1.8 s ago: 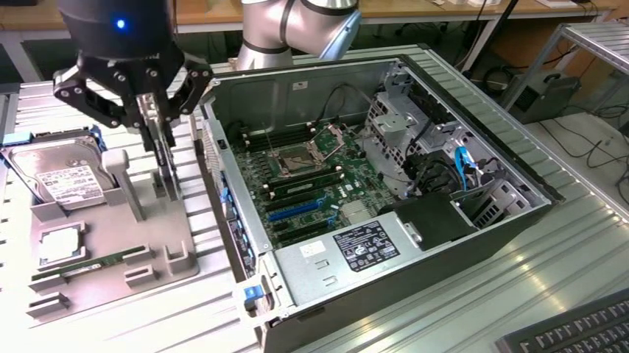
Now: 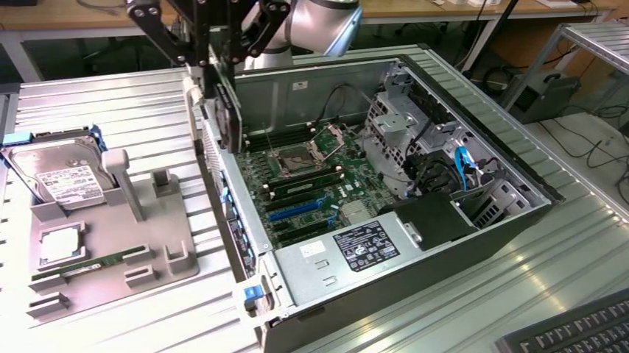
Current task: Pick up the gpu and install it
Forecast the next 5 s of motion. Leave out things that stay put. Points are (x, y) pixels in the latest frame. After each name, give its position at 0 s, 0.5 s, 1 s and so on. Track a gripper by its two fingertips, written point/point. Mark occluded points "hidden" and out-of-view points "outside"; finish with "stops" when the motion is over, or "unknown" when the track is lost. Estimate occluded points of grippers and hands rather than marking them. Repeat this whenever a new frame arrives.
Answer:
graphics card with black fan: (224, 104) (244, 104) (265, 104) (285, 104) (304, 106) (323, 111) (337, 114) (351, 117) stops
gripper: (231, 92)/(215, 94) (251, 90)/(236, 92) (271, 89)/(257, 91) (291, 90)/(277, 92) (309, 95)/(297, 97) (327, 100)/(315, 102) (347, 105)/(336, 107) (360, 109)/(350, 111) stops

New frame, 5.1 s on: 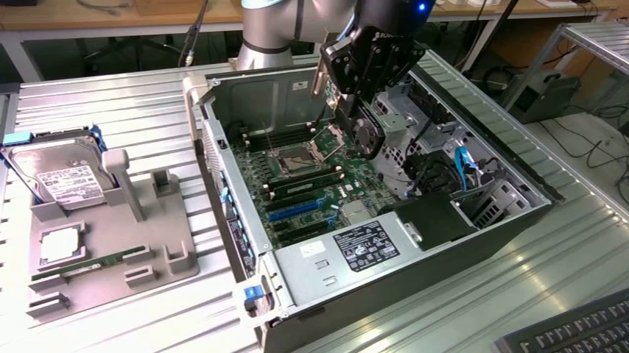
graphics card with black fan: (354, 118) (353, 118) (353, 118) (351, 117) (350, 116) (349, 116) (347, 116) (346, 116) (344, 117) stops
gripper: (360, 111)/(350, 113) (360, 111)/(350, 113) (359, 111)/(350, 115) (358, 112)/(350, 116) (358, 112)/(350, 117) (357, 113)/(351, 118) (357, 113)/(351, 119) (356, 113)/(352, 120) (356, 114)/(352, 121) (355, 115)/(353, 123) (353, 119)/(352, 126)

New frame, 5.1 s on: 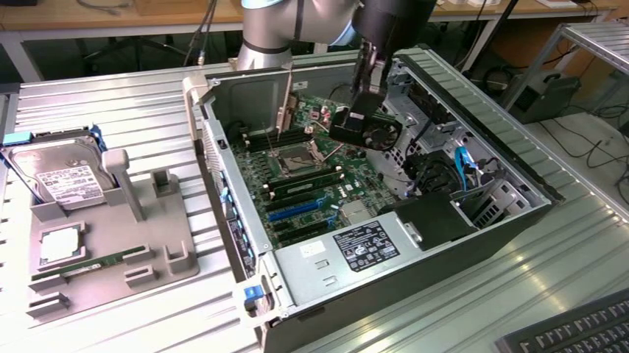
graphics card with black fan: (341, 121) (340, 124) (339, 127) (338, 131) (337, 134) (337, 138) (337, 141) (338, 144) (339, 147) (336, 150) (333, 153)
gripper: (353, 120)/(352, 128) (352, 122)/(353, 130) (351, 124)/(353, 133) (350, 127)/(353, 135) (349, 132)/(353, 140) (348, 135)/(353, 143) (348, 135)/(354, 143) (347, 138)/(355, 145) (346, 140)/(354, 147) (345, 144)/(352, 151) (343, 148)/(349, 156)

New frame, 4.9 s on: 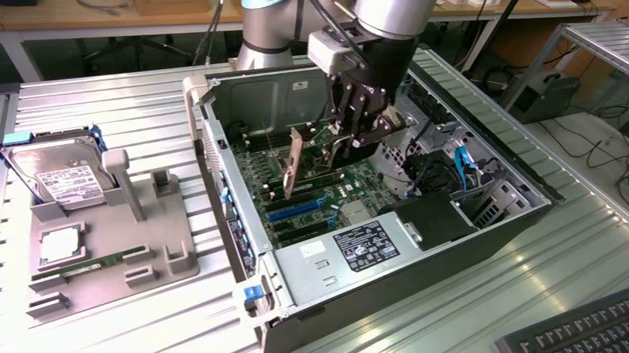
graphics card with black fan: (333, 152) (330, 156) (326, 160) (319, 165) (312, 171) (305, 176) (302, 182) (299, 187) (296, 192) (295, 196) (294, 200)
gripper: (343, 147)/(350, 155) (341, 152)/(347, 160) (338, 157)/(344, 165) (332, 164)/(338, 171) (321, 170)/(326, 178) (312, 176)/(317, 184) (307, 177)/(312, 185) (309, 180)/(313, 188) (303, 187)/(307, 195) (299, 194)/(303, 202) (298, 197)/(302, 205)

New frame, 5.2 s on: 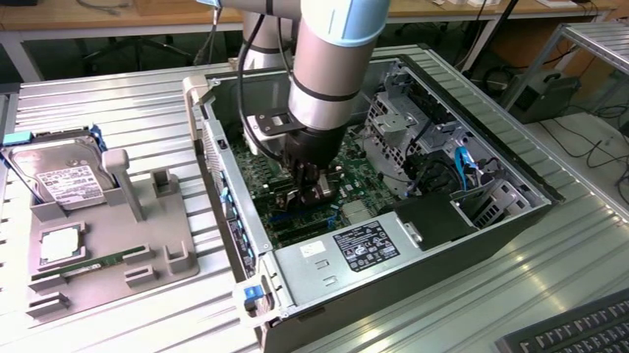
gripper: (298, 197)/(302, 206) (297, 192)/(304, 207) (298, 184)/(306, 199) (300, 184)/(304, 192) (302, 188)/(303, 188) (302, 188)/(303, 188) (302, 188)/(303, 188) (301, 186)/(301, 186) stops

